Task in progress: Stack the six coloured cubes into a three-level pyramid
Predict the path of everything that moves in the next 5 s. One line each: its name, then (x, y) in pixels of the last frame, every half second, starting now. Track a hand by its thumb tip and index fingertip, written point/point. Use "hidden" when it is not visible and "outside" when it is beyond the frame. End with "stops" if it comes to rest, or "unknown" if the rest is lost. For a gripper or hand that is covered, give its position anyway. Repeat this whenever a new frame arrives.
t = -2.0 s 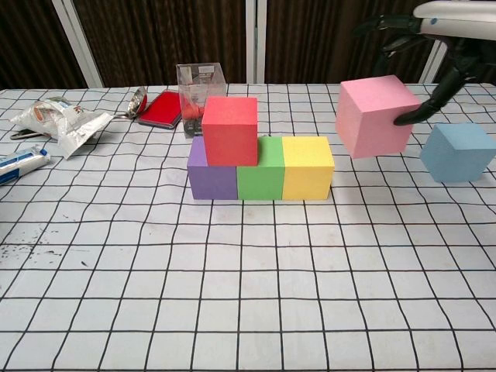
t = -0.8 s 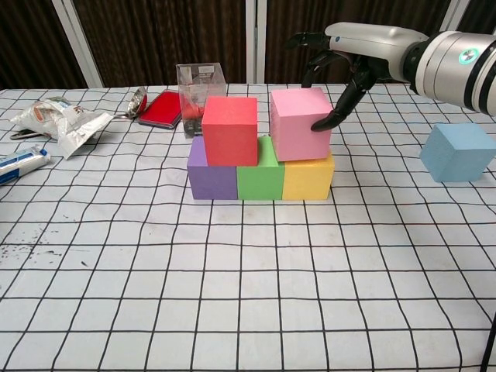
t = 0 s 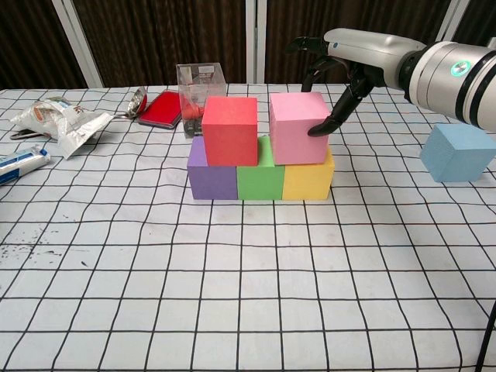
pink cube: (299, 128) (295, 129) (291, 126) (288, 127) stops
right robot hand: (308, 133)/(302, 95) (302, 136)/(299, 98) (298, 133)/(295, 95) (295, 134)/(293, 96) (293, 136)/(291, 97) (292, 137)/(290, 98) (290, 137)/(289, 98) (291, 138)/(290, 98) (298, 136)/(286, 78) (408, 129)/(389, 61) (481, 157)/(455, 96)

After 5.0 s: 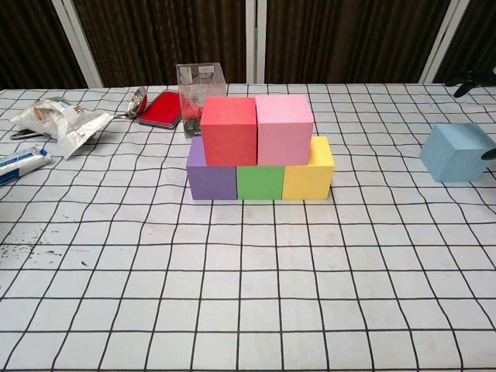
light blue cube: (458, 152) (458, 152) (453, 147) (411, 73) (348, 22) (273, 51) (266, 66) (256, 76) (250, 80) stops
right robot hand: (481, 157)/(455, 96) (494, 161)/(471, 106) (467, 151)/(455, 121) (432, 76)/(422, 39) (363, 11)/(354, 1) (279, 45)/(278, 8) (270, 62)/(270, 27) (258, 72)/(261, 37) (250, 77)/(255, 41) stops

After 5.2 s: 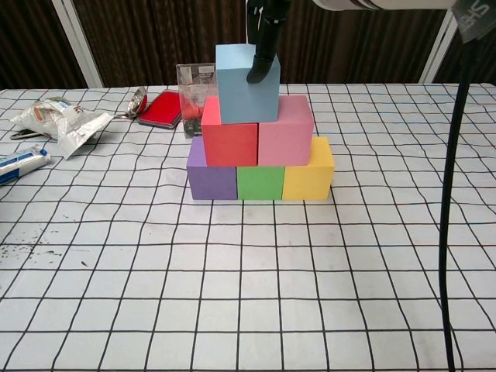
light blue cube: (248, 83) (245, 84) (246, 82) (245, 82) (245, 82) (245, 82) (245, 82) (243, 74) (242, 72) (244, 77) (253, 77)
right robot hand: (248, 81)/(253, 45) (245, 82)/(250, 46) (244, 81)/(246, 43) (253, 64)/(253, 8) (285, 73)/(264, 14) (282, 79)/(261, 29) (271, 78)/(257, 40) (263, 69)/(257, 36) (262, 69)/(259, 34) (264, 75)/(262, 39) (273, 74)/(271, 40)

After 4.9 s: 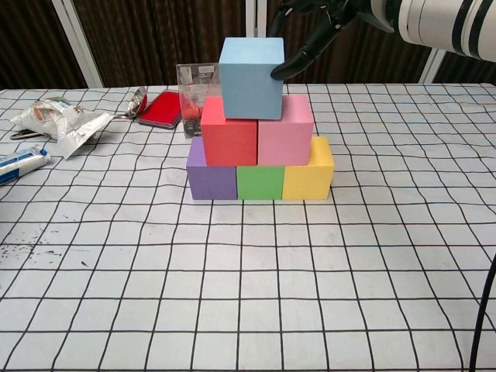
right robot hand: (271, 75)/(270, 40) (278, 71)/(275, 36) (281, 75)/(276, 40) (276, 77)/(270, 42) (273, 79)/(268, 44) (273, 79)/(268, 44) (274, 80)/(269, 44) (272, 81)/(267, 45) (278, 75)/(265, 34) (287, 66)/(267, 15) (269, 68)/(248, 10)

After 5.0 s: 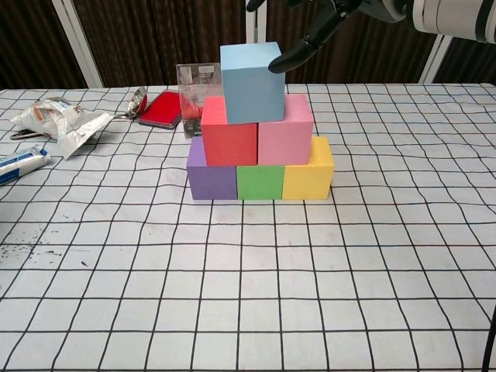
right robot hand: (269, 68)/(248, 10) (251, 77)/(241, 43) (247, 71)/(244, 43) (247, 69)/(245, 44) (250, 74)/(246, 44) (253, 81)/(248, 44) (251, 71)/(250, 38) (253, 75)/(254, 41) (250, 75)/(253, 40) (249, 76)/(255, 42) (249, 79)/(255, 44)

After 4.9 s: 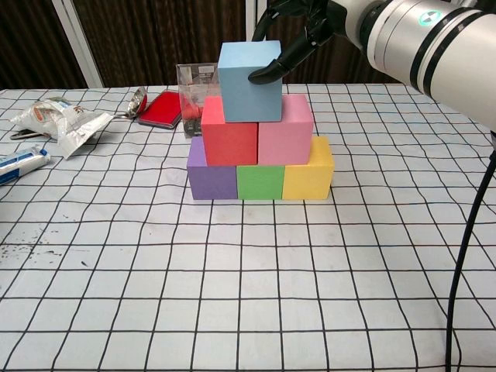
right robot hand: (249, 78)/(255, 43) (251, 80)/(257, 45) (252, 79)/(258, 44) (253, 78)/(259, 44) (253, 75)/(257, 41) (253, 80)/(257, 45) (252, 81)/(256, 46) (251, 84)/(253, 46) (262, 77)/(255, 35) (305, 17)/(291, 0) outside
left robot hand: outside outside outside outside outside outside outside outside outside (12, 196)/(42, 132) (102, 184)/(112, 119)

